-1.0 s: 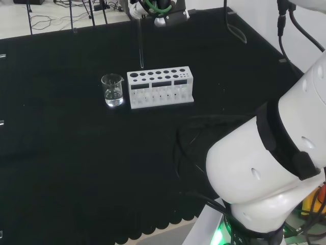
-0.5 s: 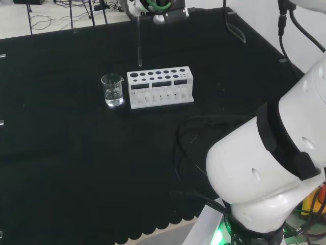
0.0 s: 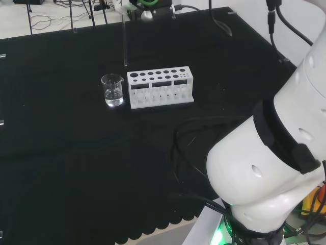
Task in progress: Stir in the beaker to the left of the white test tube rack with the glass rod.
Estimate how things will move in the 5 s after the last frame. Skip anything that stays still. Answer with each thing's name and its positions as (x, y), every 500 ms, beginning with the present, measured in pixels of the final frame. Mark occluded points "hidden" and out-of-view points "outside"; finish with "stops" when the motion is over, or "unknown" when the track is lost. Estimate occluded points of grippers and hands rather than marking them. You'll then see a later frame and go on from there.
glass stirring rod: (124, 35) (110, 37) (105, 41) (108, 52) (108, 62) (106, 67) (109, 67) (110, 66) (109, 67) (108, 68) (107, 68)
robot's hand: (120, 6) (103, 10) (97, 10) (103, 26) (103, 36) (100, 43) (103, 41) (109, 41) (105, 43) (99, 44) (105, 41)

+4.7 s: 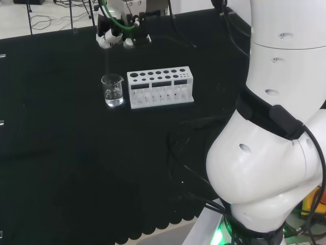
glass stirring rod: (107, 68) (106, 69) (106, 69) (106, 69) (110, 67) (114, 70) (108, 71) (111, 70) (114, 69) (113, 71) (108, 70)
robot's hand: (101, 42) (105, 41) (106, 47) (98, 44) (103, 41) (109, 44) (101, 46) (101, 43) (107, 44) (107, 45) (102, 45)

